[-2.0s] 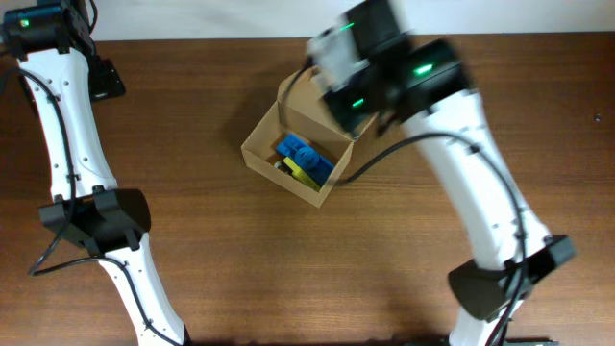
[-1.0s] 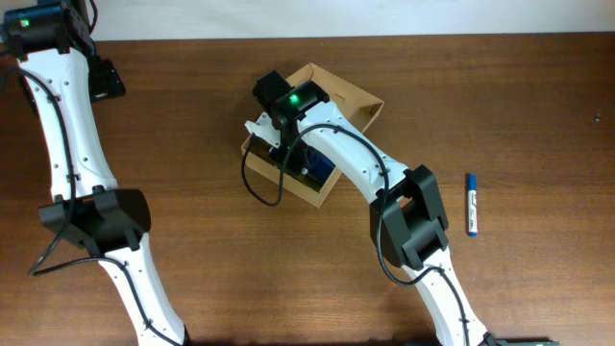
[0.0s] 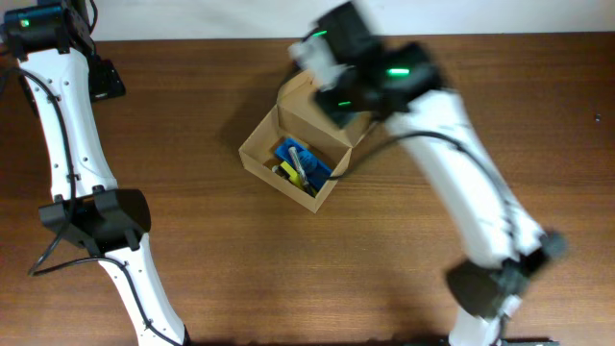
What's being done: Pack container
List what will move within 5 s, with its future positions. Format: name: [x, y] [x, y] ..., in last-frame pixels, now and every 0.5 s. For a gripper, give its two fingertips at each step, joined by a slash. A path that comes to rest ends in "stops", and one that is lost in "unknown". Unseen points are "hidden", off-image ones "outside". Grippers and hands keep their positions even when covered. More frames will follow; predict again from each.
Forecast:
white marker with blue cap: hidden [472, 205] [472, 205] [469, 205] [473, 167] [384, 98] [305, 147] [291, 161] hidden hidden hidden
robot's right gripper: [338, 98]/[351, 86] [484, 164]/[503, 164] [466, 198]/[485, 200] [467, 208]/[468, 208] [472, 161]/[472, 161] [370, 108]/[370, 108] [306, 150]/[306, 149] [289, 176]/[289, 176] [290, 184]/[299, 172] [290, 139]/[304, 121] [413, 87]/[429, 82]

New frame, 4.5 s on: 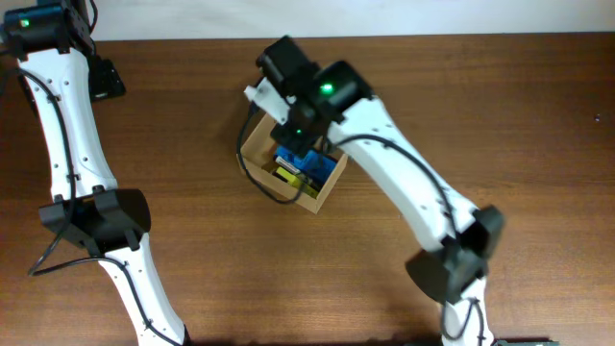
cardboard box: [307, 141] [307, 141] [307, 141] [301, 140] [291, 139] [285, 138] [285, 138] [285, 135] [284, 127] [283, 124] [282, 130]
robot's left gripper: [50, 112]/[105, 97] [50, 112]/[105, 97] [111, 105]/[142, 91] [139, 113]/[172, 101] [180, 116]/[198, 111] [211, 116]/[211, 116] [235, 126]/[235, 126] [253, 98]/[253, 98] [258, 90]/[258, 90] [250, 38]/[250, 38] [251, 28]/[251, 28]
robot's right gripper: [290, 139]/[304, 121] [413, 87]/[429, 82] [404, 131]/[404, 131] [356, 112]/[356, 112] [337, 112]/[337, 112] [361, 124]/[361, 124] [345, 132]/[345, 132] [336, 107]/[336, 107] [318, 101]/[318, 101] [314, 88]/[314, 88] [312, 57]/[312, 57]

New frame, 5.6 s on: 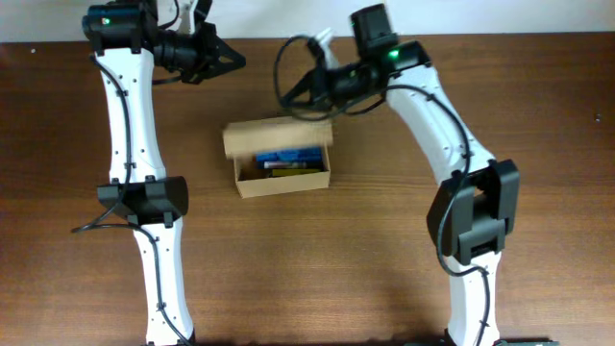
robot's left gripper: [246, 59]/[246, 59] [259, 63]/[259, 63] [258, 98]/[258, 98] [253, 170]/[253, 170] [253, 173]/[253, 173] [192, 98]/[192, 98] [69, 19]/[92, 15] outside/[65, 43] outside/[87, 67] stops
robot's right gripper: [285, 103]/[285, 103] [314, 113]/[314, 113] [340, 132]/[340, 132] [321, 153]/[321, 153] [316, 160]/[316, 160] [393, 90]/[393, 90] outside [565, 16]/outside [532, 50]/outside [525, 62]/outside [520, 75]/[612, 60]

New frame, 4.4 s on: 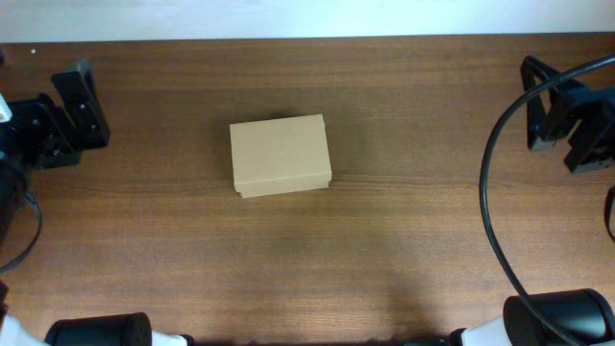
robot's left gripper: outside/[87, 67] outside/[87, 67] outside/[87, 68] outside/[87, 68] outside/[87, 68] outside/[87, 68] outside/[87, 68] outside/[87, 68] [50, 206]/[132, 192] [54, 237]/[127, 213] [93, 200]/[159, 188]
robot's right gripper: [525, 62]/outside [518, 67]/[609, 51] [531, 155]/outside [470, 227]/[534, 224] [432, 239]/[484, 231] [420, 246]/[468, 238] [415, 252]/[461, 245] stops

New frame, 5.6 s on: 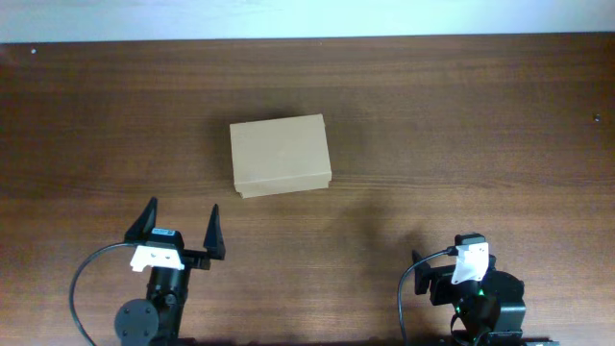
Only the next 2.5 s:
robot's left gripper: [157, 199]/[213, 204] [170, 211]/[222, 215] stops

